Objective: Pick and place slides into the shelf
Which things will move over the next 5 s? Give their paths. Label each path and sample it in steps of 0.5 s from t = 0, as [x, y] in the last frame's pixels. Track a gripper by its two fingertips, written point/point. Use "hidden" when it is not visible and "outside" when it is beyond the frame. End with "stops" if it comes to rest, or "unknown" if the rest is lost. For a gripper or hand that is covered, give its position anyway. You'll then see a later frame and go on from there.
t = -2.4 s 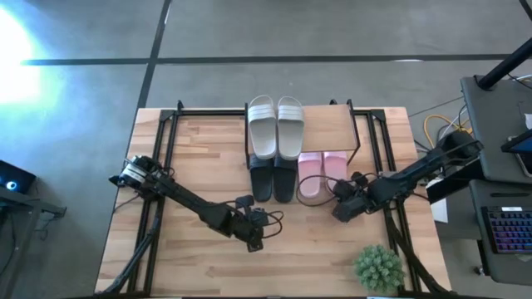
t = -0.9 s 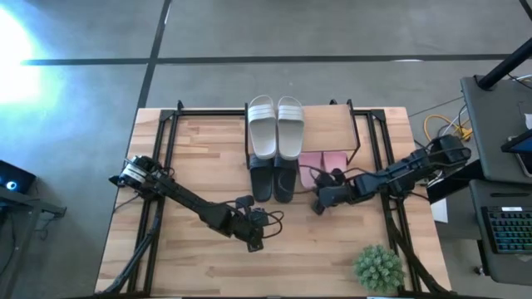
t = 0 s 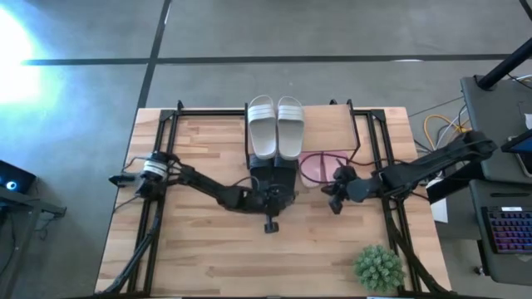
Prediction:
black slide: [261, 174] [261, 174] [261, 174] [261, 166] [261, 159] [262, 155] [262, 151] [263, 146] stops
black slide: [286, 171] [285, 161] [285, 160] [285, 160] [285, 160] [285, 160] [285, 160] [285, 160] [285, 160] [285, 158] [285, 153]
robot's left gripper: [284, 209]/[284, 209] [289, 187]/[289, 187] [274, 215]/[274, 215] [264, 192]/[264, 192] [269, 190]/[269, 190] [257, 195]/[257, 195] [260, 175]/[260, 175] [266, 186]/[266, 186] [277, 197]/[277, 197] [288, 188]/[288, 188] [289, 172]/[289, 172]
robot's right gripper: [320, 190]/[320, 190] [324, 187]/[324, 187] [326, 187]/[326, 187] [327, 188]/[327, 188] [328, 188]/[328, 188] stops

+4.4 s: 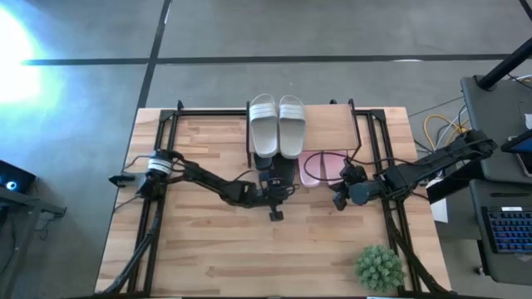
black slide: [285, 159] [285, 154] [285, 150] stops
pink slide: [310, 163] [310, 163] [310, 163] [310, 162] [309, 157] [308, 153] stops
robot's left gripper: [288, 193]/[288, 193] [291, 174]/[291, 174] [291, 194]/[291, 194] [277, 206]/[277, 206] stops
robot's right gripper: [330, 187]/[330, 187] [331, 186]/[331, 186] [331, 196]/[331, 196] [319, 196]/[319, 196] [312, 187]/[312, 187] [308, 180]/[308, 180] [309, 173]/[309, 173] [306, 183]/[306, 183] [333, 188]/[333, 188] [336, 193]/[336, 193] [338, 181]/[338, 181]

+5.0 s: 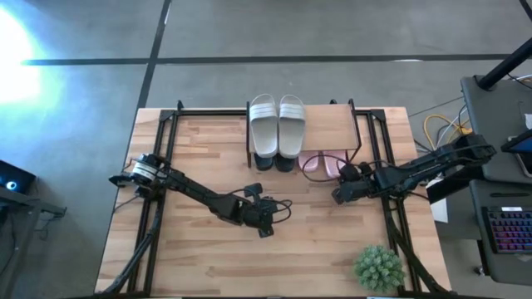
robot's left gripper: [274, 207]/[274, 207] [274, 206]/[274, 206] [275, 206]/[275, 206] [278, 207]/[278, 207] [290, 213]/[290, 213] [306, 194]/[306, 194] [294, 169]/[294, 169] [250, 152]/[250, 152] [228, 159]/[228, 159] [223, 168]/[223, 168] [225, 175]/[225, 175]
robot's right gripper: [338, 181]/[338, 181] [333, 176]/[333, 176] [330, 171]/[330, 171] [326, 182]/[326, 182] [326, 185]/[326, 185] [344, 177]/[344, 177] [340, 174]/[340, 174] [350, 166]/[350, 166] [350, 166]/[350, 166] [338, 171]/[338, 171] [336, 169]/[336, 169]

